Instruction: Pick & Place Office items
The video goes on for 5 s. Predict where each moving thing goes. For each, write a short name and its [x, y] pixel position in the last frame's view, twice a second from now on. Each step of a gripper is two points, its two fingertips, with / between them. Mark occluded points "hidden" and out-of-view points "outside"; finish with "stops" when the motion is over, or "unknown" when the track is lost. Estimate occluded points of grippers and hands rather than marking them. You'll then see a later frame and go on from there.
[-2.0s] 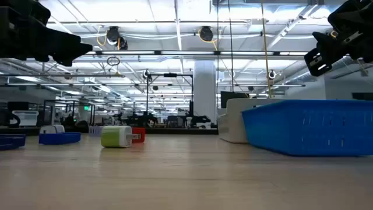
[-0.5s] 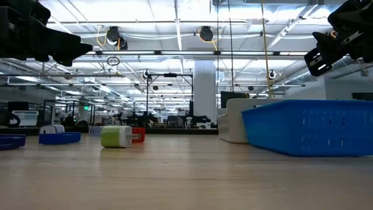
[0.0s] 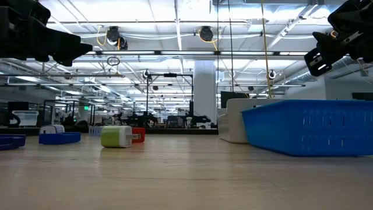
robot's left gripper: [92, 47]/[81, 40] [92, 47]/[81, 40] [92, 47]/[81, 40] [92, 47]/[81, 40] [92, 41]/[80, 32] [93, 38]/[84, 24] [96, 57]/[96, 44] [93, 77]/[101, 70] [100, 95]/[115, 93] [93, 119]/[111, 120] [89, 127]/[105, 131]

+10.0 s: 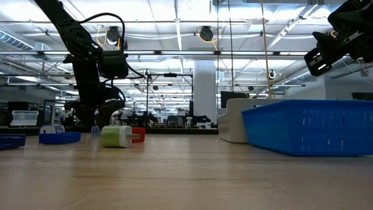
pale lavender charger block: [101, 131] [107, 122] [114, 113] [121, 98] [132, 82] [143, 66] [148, 57] [156, 51] [165, 46] [168, 44] [170, 42]
robot's left gripper: [95, 132]/[104, 134] [101, 122]/[110, 122] [107, 111]/[115, 111] [113, 97]/[121, 94] [123, 86]/[130, 79] [138, 68]/[141, 58] [143, 58]/[143, 48] [145, 56]/[147, 51] [163, 54]/[163, 45] [163, 55]/[162, 45] [163, 52]/[160, 42]
robot's right gripper: [334, 32]/[317, 47] [334, 32]/[317, 47] [334, 32]/[317, 47] [338, 27]/[325, 47] [337, 26]/[326, 47] [330, 27]/[318, 46] [310, 39]/[300, 54] [283, 53]/[279, 63] [255, 53]/[251, 65] [204, 45]/[202, 58] [185, 27]/[181, 46]

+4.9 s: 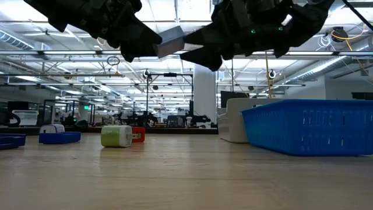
pale lavender charger block: [170, 42] [170, 44] [167, 50] [165, 54] [160, 59] [159, 61] [158, 61] [157, 54] [161, 60] [182, 47] [219, 34]
robot's left gripper: [163, 51]/[160, 41] [163, 52]/[160, 42] [163, 52]/[160, 42] [163, 52]/[160, 41] [163, 52]/[160, 41] [163, 52]/[160, 41] [164, 50]/[161, 40] [163, 46]/[161, 35] [132, 19]/[125, 3] [108, 26]/[102, 13] [107, 43]/[101, 32]
robot's right gripper: [186, 33]/[182, 51] [178, 32]/[174, 52] [174, 30]/[170, 47] [175, 43]/[172, 56] [169, 42]/[169, 59] [157, 49]/[160, 62] [157, 53]/[159, 61] [157, 53]/[159, 61] [159, 60]/[161, 67] [180, 42]/[180, 50] [218, 28]/[216, 36]

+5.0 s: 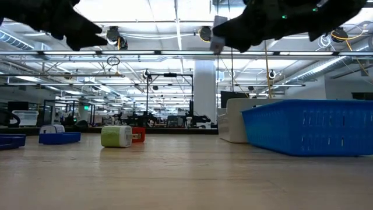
pale lavender charger block: [219, 34] [241, 40] [244, 47] [245, 54] [234, 78] hidden hidden hidden hidden hidden hidden
robot's left gripper: [107, 43]/[101, 32] [97, 45]/[91, 34] [99, 64]/[94, 55] [99, 67]/[94, 58] [98, 70]/[93, 61] stops
robot's right gripper: [218, 28]/[216, 36] [237, 39]/[236, 46] [240, 45]/[240, 52] [240, 52]/[240, 59] [231, 80]/[232, 84] [237, 110]/[239, 110] [238, 117]/[241, 117] [240, 120]/[243, 120] [235, 118]/[238, 117] [235, 117]/[239, 117] [233, 77]/[236, 81]

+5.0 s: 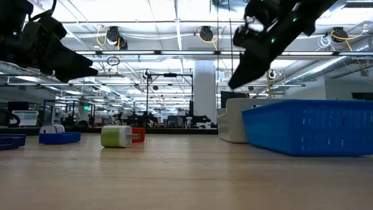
robot's left gripper: [98, 72]/[93, 64] [99, 68]/[94, 56] [98, 70]/[101, 56] [98, 84]/[104, 73] [102, 105]/[113, 99] [120, 117]/[133, 117] [117, 127]/[131, 129] [120, 128]/[134, 129] [122, 136]/[137, 137] [124, 136]/[132, 137] [128, 132]/[135, 134]
robot's right gripper: [233, 77]/[236, 81] [253, 39]/[249, 47] [285, 21]/[275, 32] [294, 11]/[283, 25] [294, 15]/[283, 27] [294, 15]/[283, 27] [294, 17]/[283, 29] stops

